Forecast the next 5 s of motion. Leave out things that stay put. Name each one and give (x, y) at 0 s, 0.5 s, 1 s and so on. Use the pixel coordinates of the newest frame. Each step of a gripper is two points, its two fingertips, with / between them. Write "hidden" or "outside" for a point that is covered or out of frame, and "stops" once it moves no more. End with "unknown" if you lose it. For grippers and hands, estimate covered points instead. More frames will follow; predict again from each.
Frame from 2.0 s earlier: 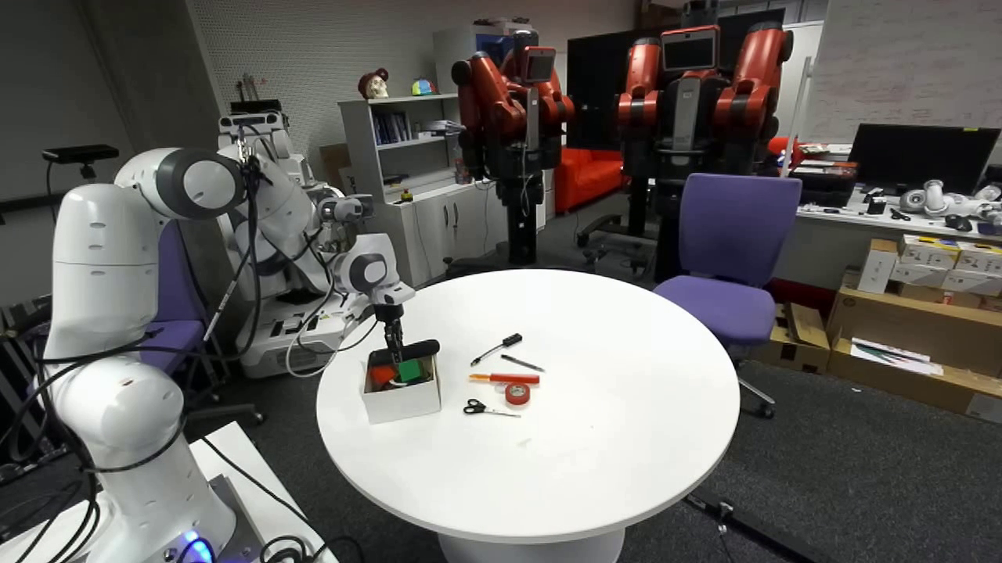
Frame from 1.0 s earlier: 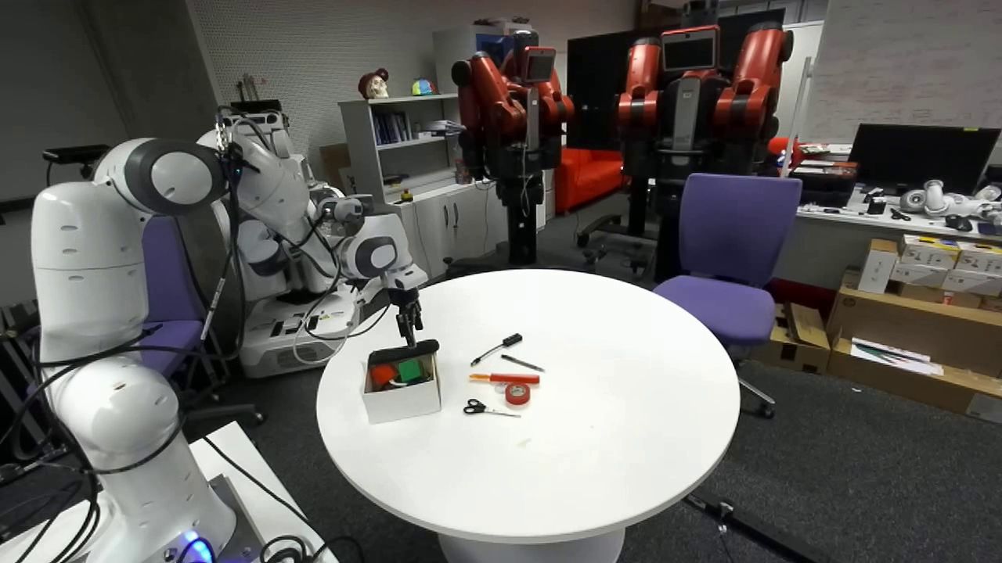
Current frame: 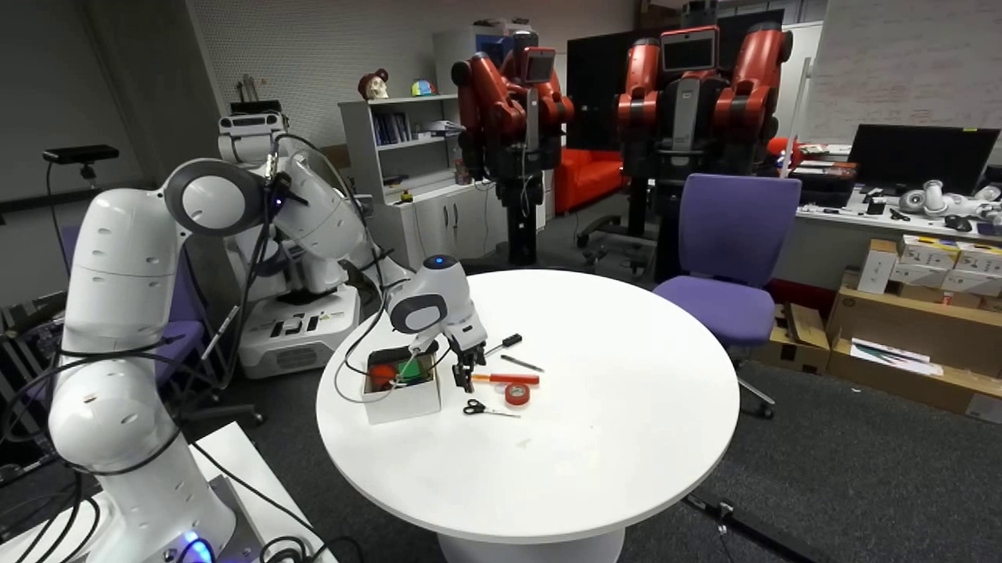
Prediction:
black-handled scissors: (487, 410) (487, 410) (487, 410) (487, 410) (483, 407) (478, 398) (464, 389) stops
gripper: (472, 391)/(483, 366) (478, 407)/(489, 381) (478, 417)/(488, 394) (480, 417)/(487, 402) (484, 409)/(485, 406) (482, 394)/(482, 393) (472, 350)/(472, 349) (450, 330)/(450, 330) (449, 346)/(452, 334) (451, 374)/(461, 349) (462, 386)/(473, 362)

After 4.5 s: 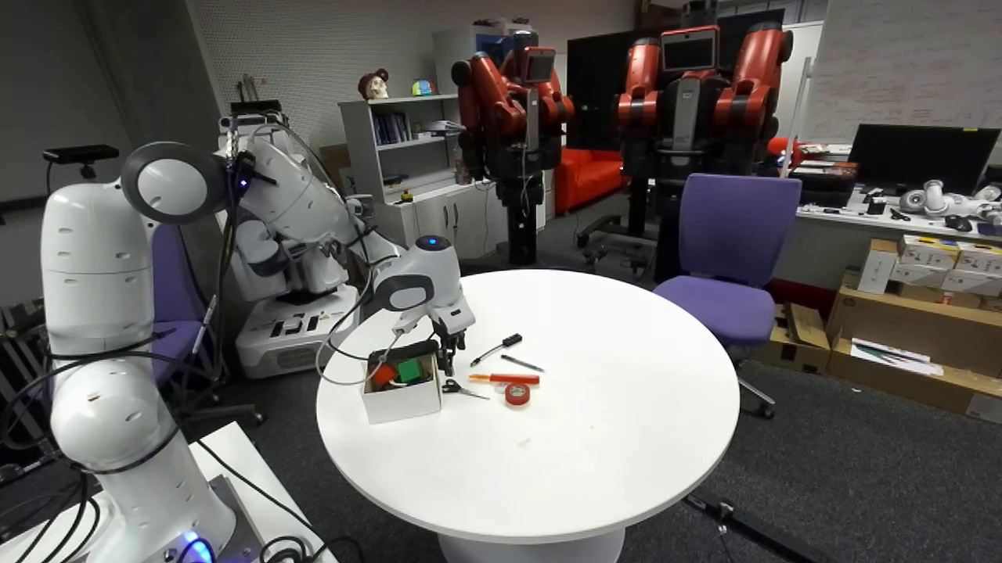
gripper: (452, 375)/(462, 350) (463, 387)/(474, 363) (465, 398)/(475, 375) (464, 399)/(473, 378) (467, 399)/(475, 379) (468, 402)/(475, 382) (467, 403)/(474, 383) (469, 401)/(475, 384) (475, 393)/(476, 388) stops

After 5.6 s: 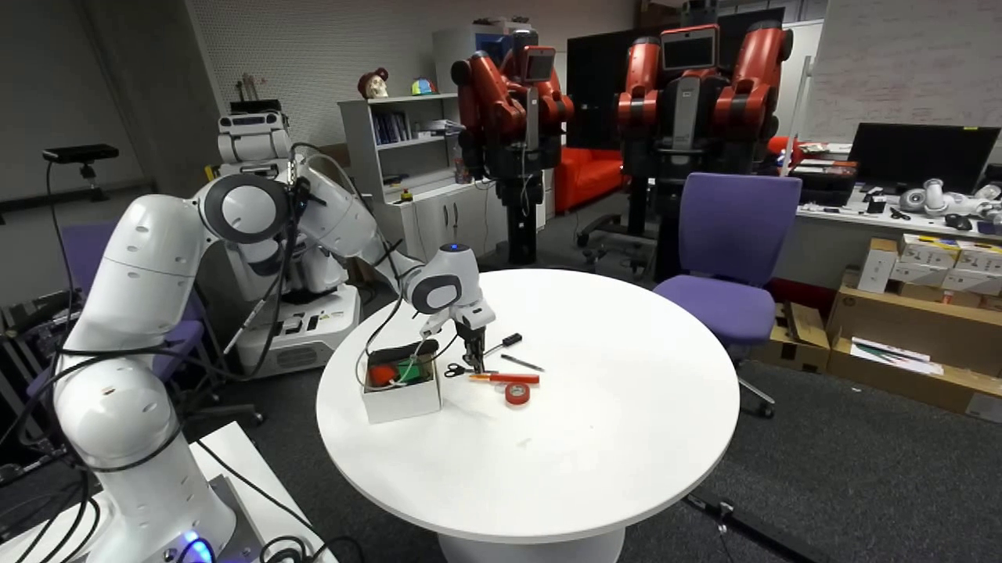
black-handled scissors: (468, 371) (451, 358) (434, 346) (415, 359) (401, 375) hidden hidden hidden hidden hidden hidden
gripper: (480, 374)/(481, 372) (475, 343)/(476, 340) (446, 343)/(447, 340) (420, 361)/(421, 359) (408, 370)/(410, 365) (409, 358)/(420, 341) (442, 350)/(455, 326) (470, 375)/(482, 350) (485, 392)/(497, 369) stops

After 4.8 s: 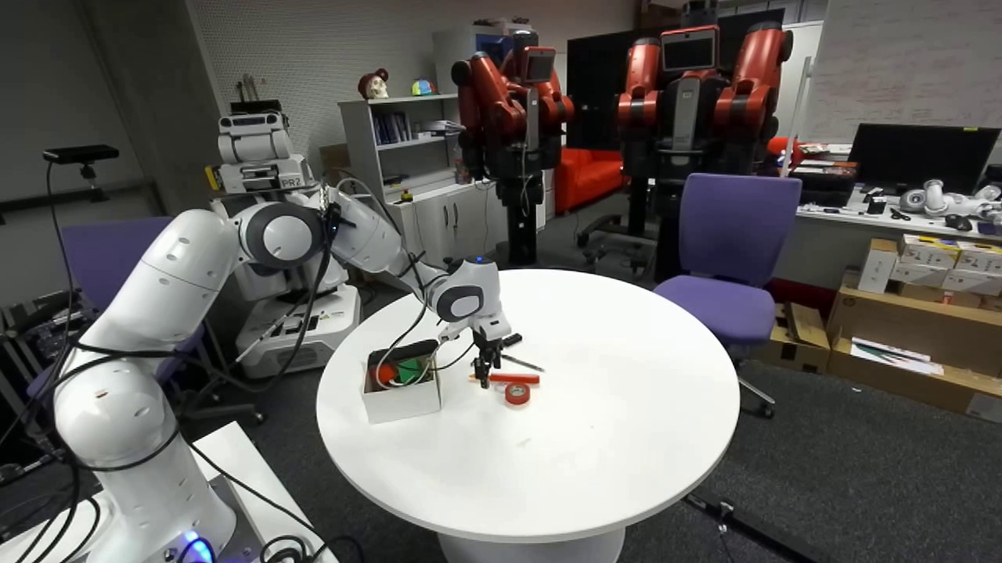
long red and orange tool: (506, 378) (506, 378) (506, 378) (506, 383) (504, 367) (491, 341) (451, 336) (404, 352) (393, 363) (399, 361) (403, 364)
gripper: (487, 388)/(498, 369) (490, 391)/(500, 373) (493, 393)/(501, 379) (495, 389)/(498, 384) (496, 374)/(497, 371) (487, 344)/(489, 341) (443, 341)/(445, 338) (392, 356)/(395, 354) (380, 367)/(384, 365) (390, 365)/(394, 363) (395, 367)/(399, 364)

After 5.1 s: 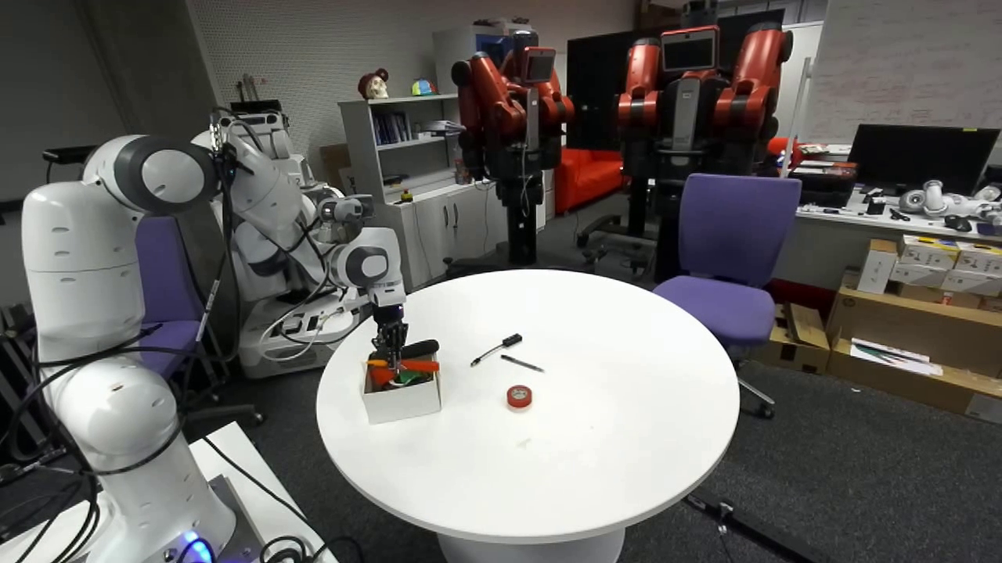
gripper: (395, 368)/(399, 365) (395, 372)/(398, 370) (395, 370)/(399, 367) (391, 371)/(395, 368) (385, 373)/(398, 361) (388, 362)/(405, 347) (425, 355)/(442, 336) (473, 371)/(492, 347) (486, 394)/(509, 373) (489, 403)/(513, 385) (490, 409)/(514, 392)

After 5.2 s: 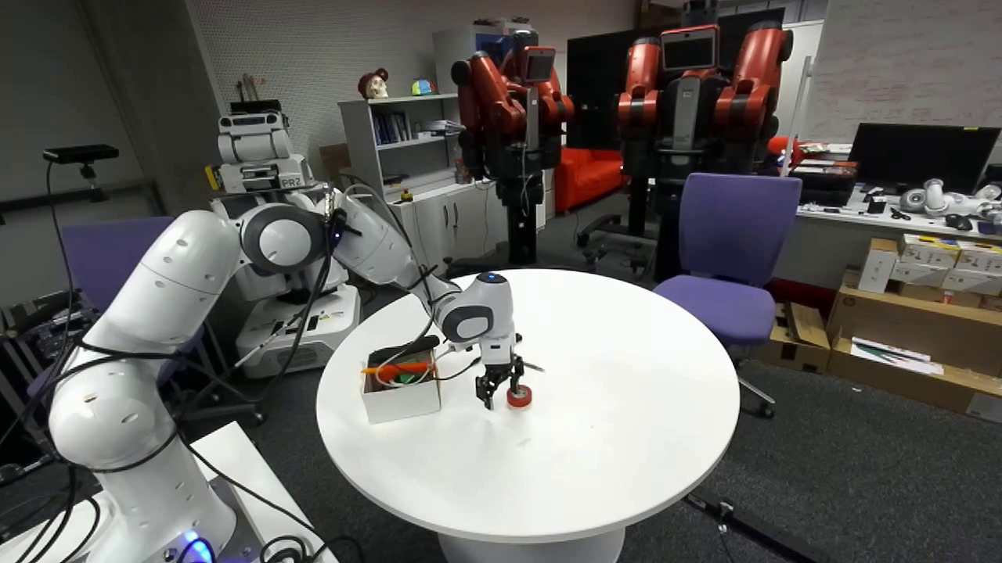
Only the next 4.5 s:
red tape roll: (518, 396) (517, 397) (515, 398) (512, 399) (510, 401) (489, 381) (461, 352) (424, 347) (399, 352) (399, 355)
gripper: (491, 410)/(514, 393) (500, 403)/(511, 395) (494, 408)/(517, 392) (494, 415)/(513, 402) (500, 411)/(505, 408) (497, 396)/(502, 392) (466, 358)/(470, 354) (407, 357)/(411, 354) (392, 360)/(396, 357) (390, 364)/(394, 361)

